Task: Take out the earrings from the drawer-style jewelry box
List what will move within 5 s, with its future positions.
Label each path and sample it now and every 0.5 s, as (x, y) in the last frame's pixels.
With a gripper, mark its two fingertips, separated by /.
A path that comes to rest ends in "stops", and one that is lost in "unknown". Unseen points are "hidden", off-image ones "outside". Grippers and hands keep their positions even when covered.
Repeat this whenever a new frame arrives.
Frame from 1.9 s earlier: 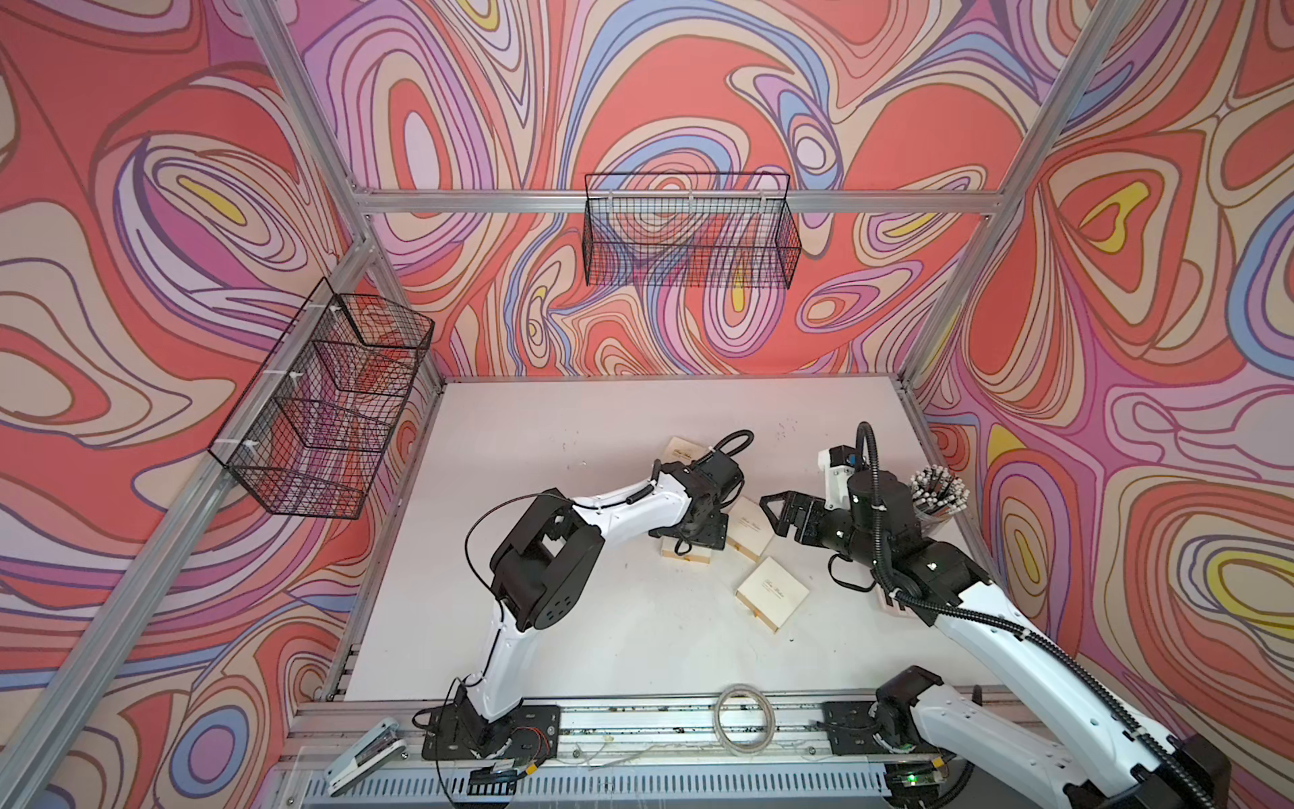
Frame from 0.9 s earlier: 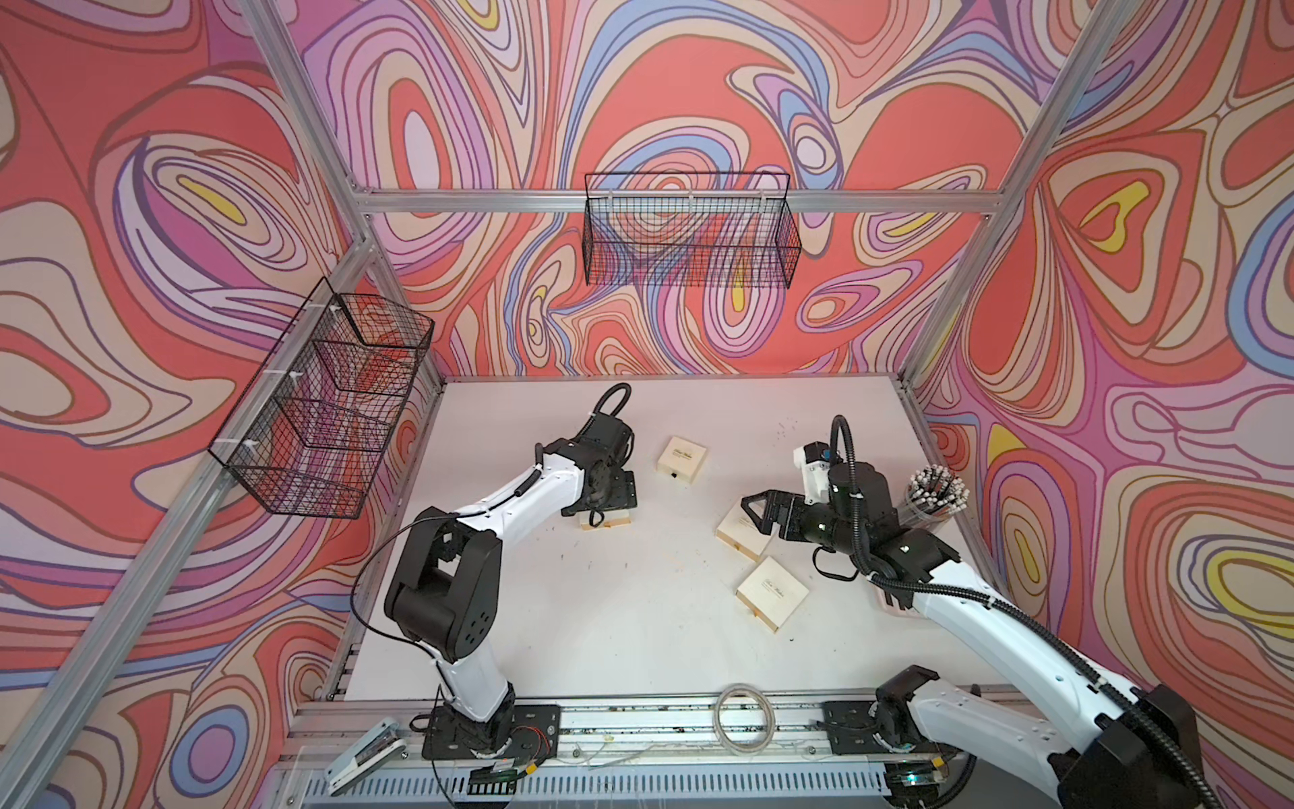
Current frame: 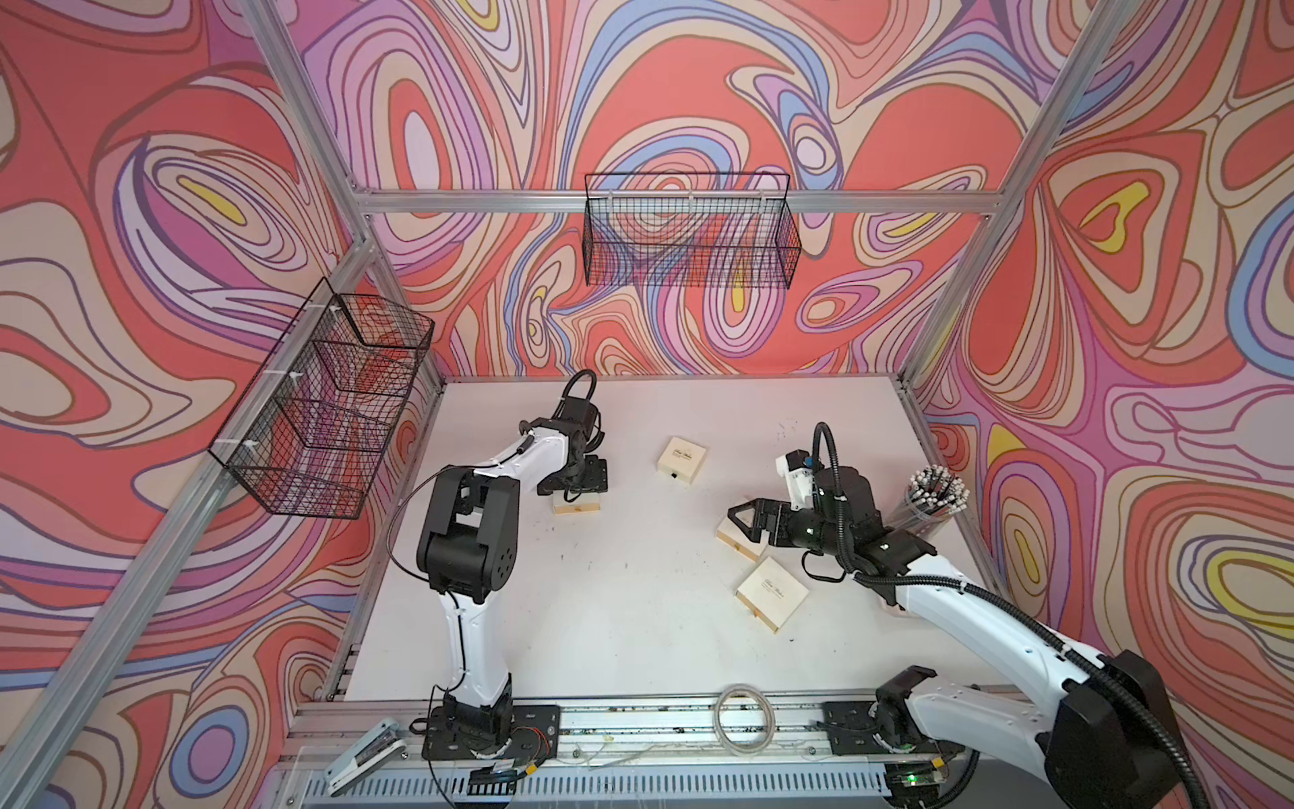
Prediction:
cream jewelry box with black-lined drawer: (681, 459) (681, 459) (681, 459) (681, 459) (681, 459) (681, 460) (678, 463) (669, 473) (643, 498) (632, 506) (631, 511)
left gripper: (542, 489)/(605, 485) (542, 488)/(606, 484) (539, 489)/(603, 487) (544, 480)/(604, 471) (572, 467)/(611, 470) (589, 476)/(624, 487) (598, 488)/(636, 502) (613, 498)/(645, 514) (607, 514)/(633, 528) (594, 521)/(615, 533) (590, 524)/(610, 536)
right gripper: (728, 510)/(752, 542) (726, 510)/(750, 542) (726, 510)/(750, 542) (719, 485)/(740, 515) (702, 447)/(706, 473) (684, 426)/(679, 448) (673, 428)/(664, 447) (665, 445)/(655, 463) (655, 487)/(645, 508) (644, 480)/(638, 499) (627, 481)/(618, 498)

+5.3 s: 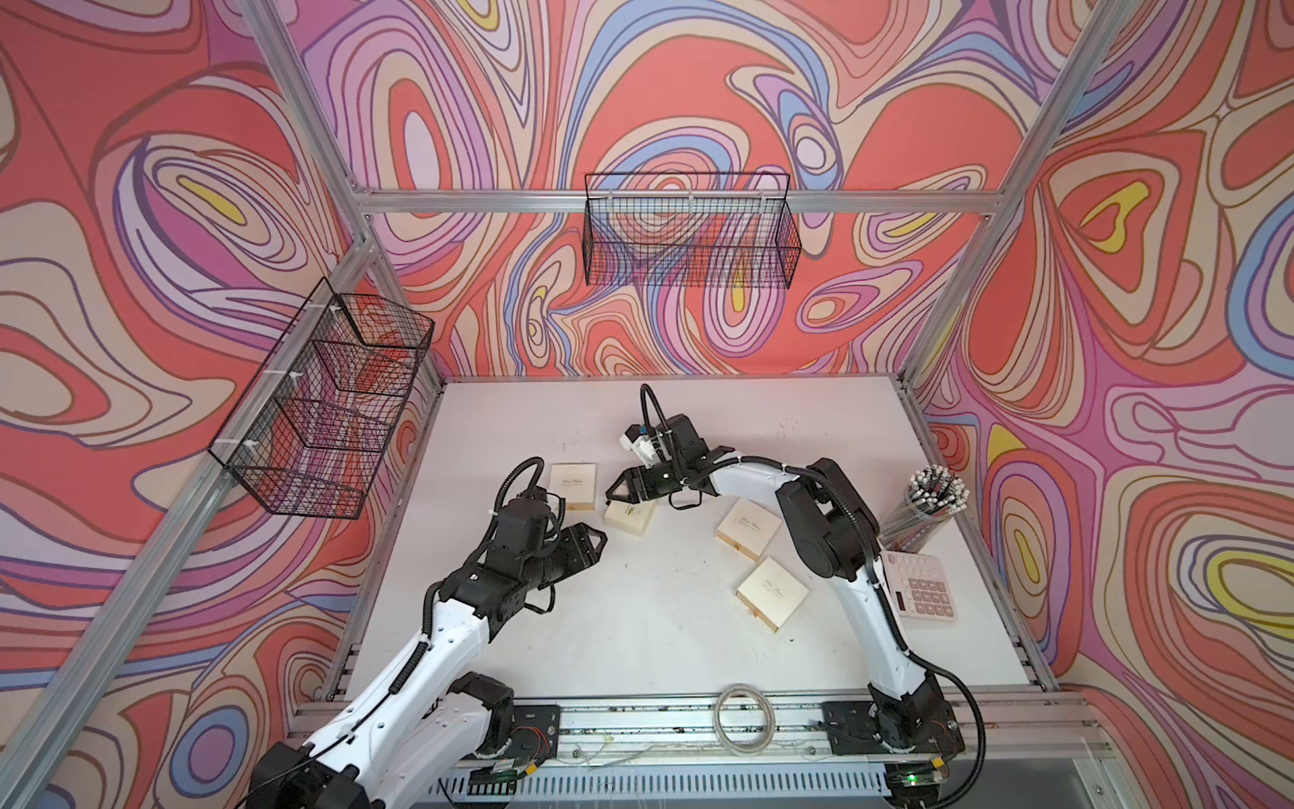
cream jewelry box with black-lined drawer: (631, 514) (631, 550) (634, 578) (635, 576) (635, 577) (639, 579) (653, 581) stops
left gripper: (588, 526)/(609, 538) (590, 532)/(611, 544) (594, 554)/(609, 570) (598, 562)/(612, 575) (603, 562)/(615, 573) (607, 567)/(617, 577) (621, 574)/(631, 583) (630, 580)/(639, 588) (624, 585)/(630, 591) stops
right gripper: (617, 481)/(607, 498) (626, 517)/(614, 535) (630, 541)/(630, 560) (634, 552)/(657, 575) (627, 567)/(652, 591) (622, 564)/(650, 588) (632, 560)/(655, 587) stops

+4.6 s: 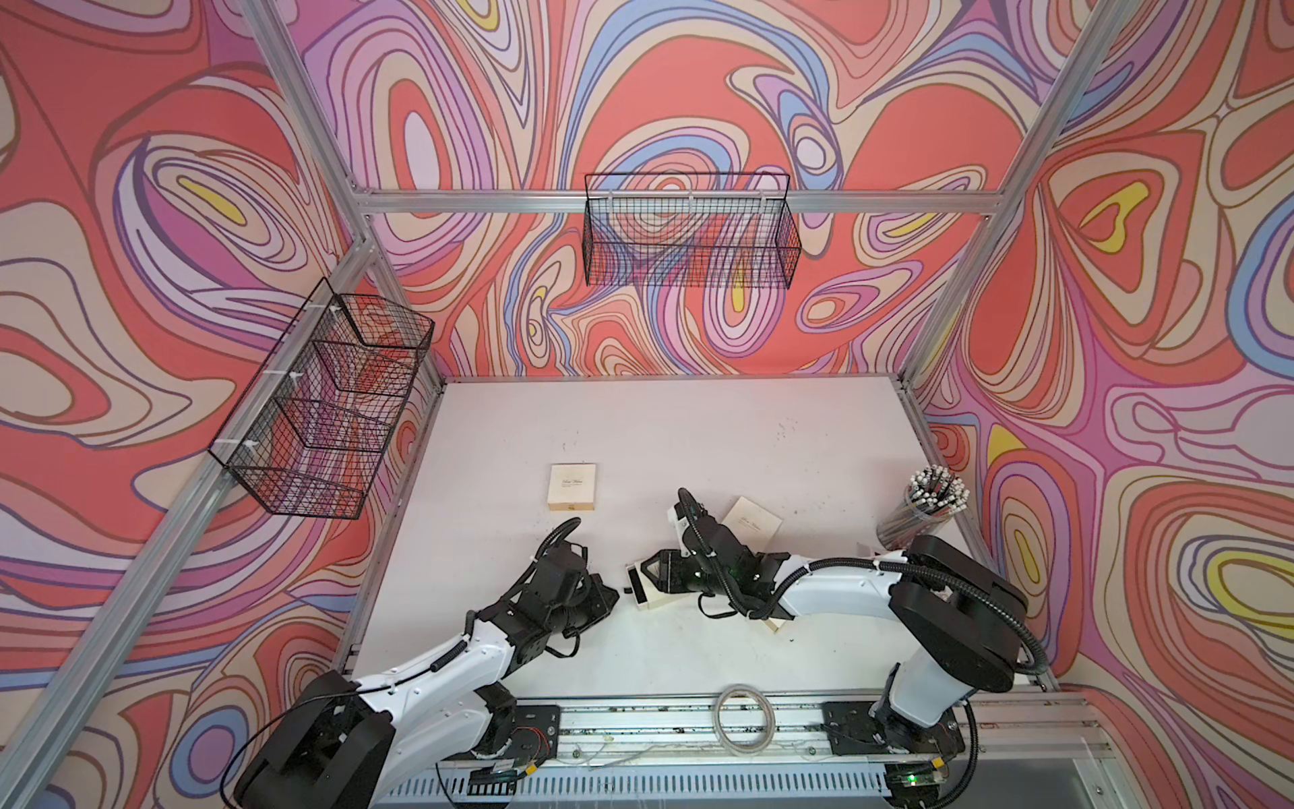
left gripper: (615, 589)/(619, 597) (623, 586)/(627, 594) (627, 586)/(631, 593) (621, 585)/(624, 593) (620, 583)/(621, 591) (623, 582)/(623, 591) (628, 581)/(628, 589) (631, 582)/(633, 589) (644, 580)/(647, 587) stops

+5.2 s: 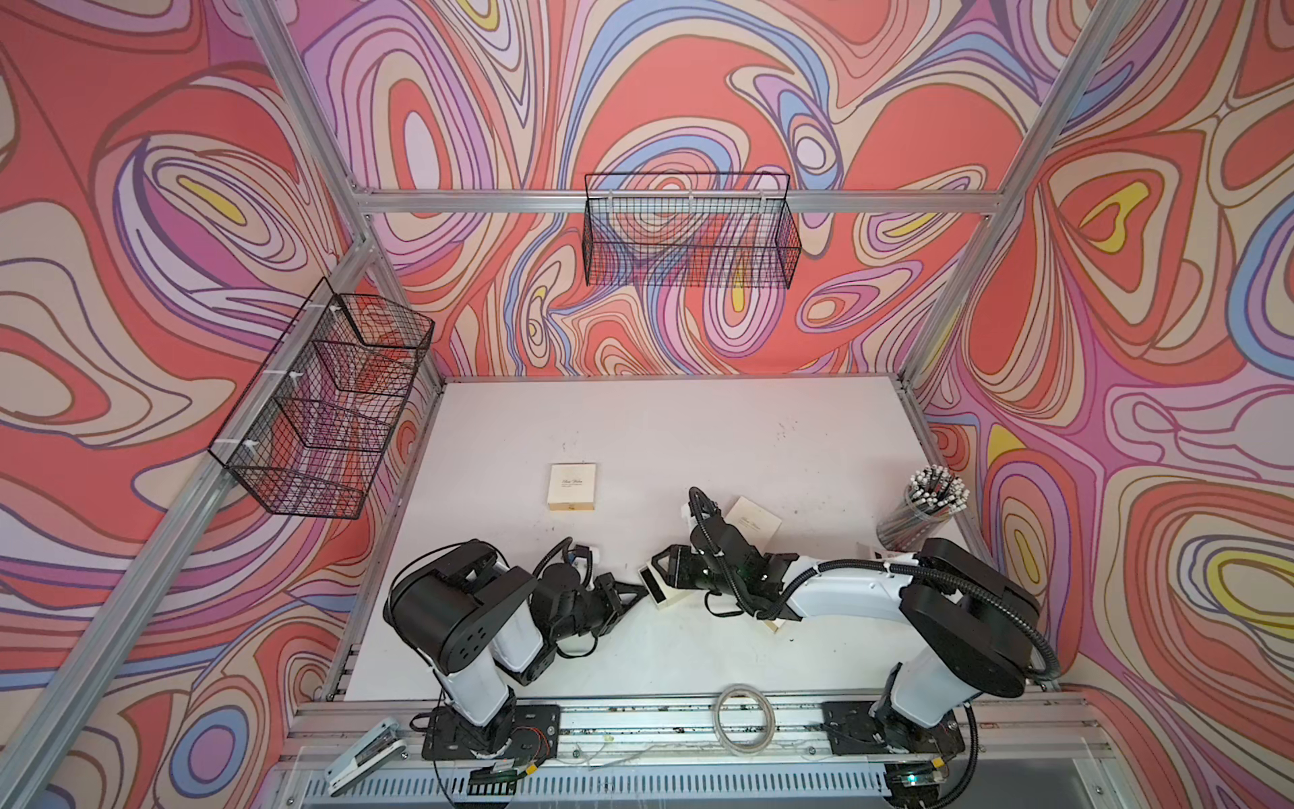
left gripper: (643, 587)/(645, 593) (631, 585)/(633, 593) (621, 599)/(621, 605) (617, 597)/(619, 605) (626, 594)/(631, 599) (635, 591)/(643, 593) stops
right gripper: (653, 558)/(673, 589) (651, 556)/(671, 589) (649, 556)/(669, 587) (647, 556)/(667, 587) (661, 544)/(682, 577) (675, 532)/(698, 568) (689, 552)/(712, 588) stops

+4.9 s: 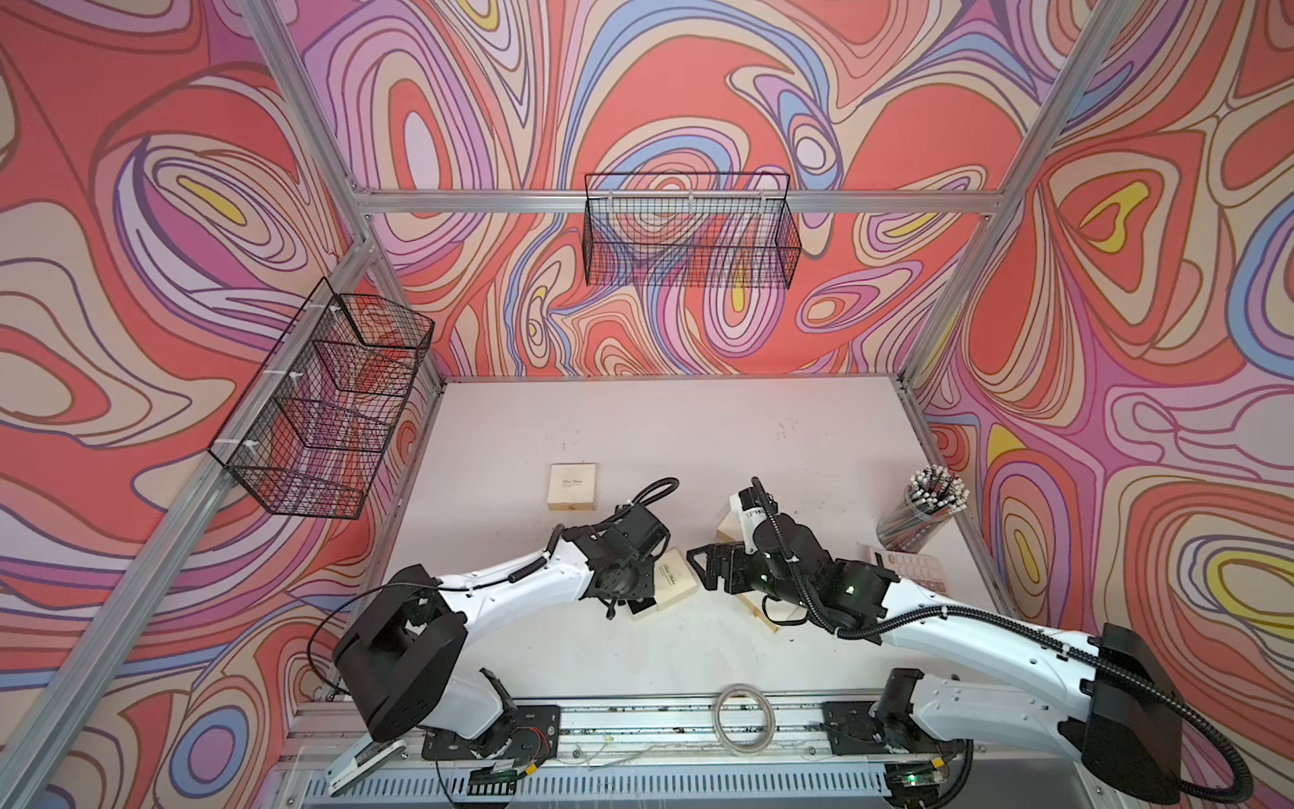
left gripper: (633, 589)/(639, 591) (635, 570)/(641, 572) (637, 508)/(643, 508) (634, 483)/(640, 483) (628, 471)/(634, 471) (619, 468)/(625, 468) (613, 465)/(619, 465) (611, 462)/(619, 461) (608, 460)/(619, 459) (606, 455)/(621, 453) (608, 471)/(623, 467)
right gripper: (685, 552)/(710, 591) (689, 534)/(710, 570) (706, 514)/(722, 556) (706, 525)/(723, 566) (704, 532)/(723, 573) (704, 536)/(721, 576) (702, 538)/(720, 576) (701, 539)/(719, 577) (700, 539)/(718, 578) (698, 537)/(716, 575) (688, 522)/(706, 561)

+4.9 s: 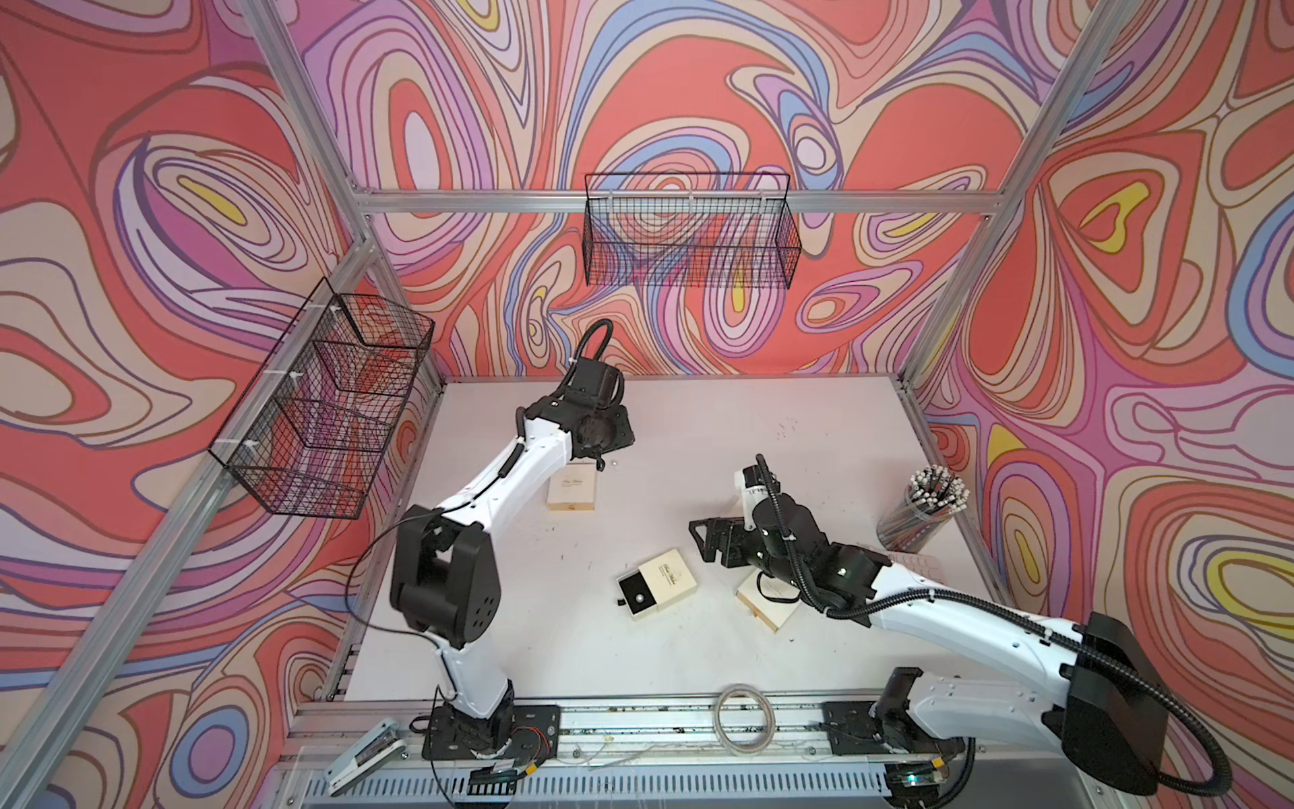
left gripper: (605, 449)/(621, 445) (621, 558)/(633, 554) (637, 597)/(649, 597) (637, 598)/(649, 598) (637, 599)/(649, 599) (637, 599)/(647, 599) (637, 601)/(645, 601) (637, 601)/(643, 601) (636, 598)/(643, 598) (637, 574)/(643, 574) (645, 506)/(651, 506)

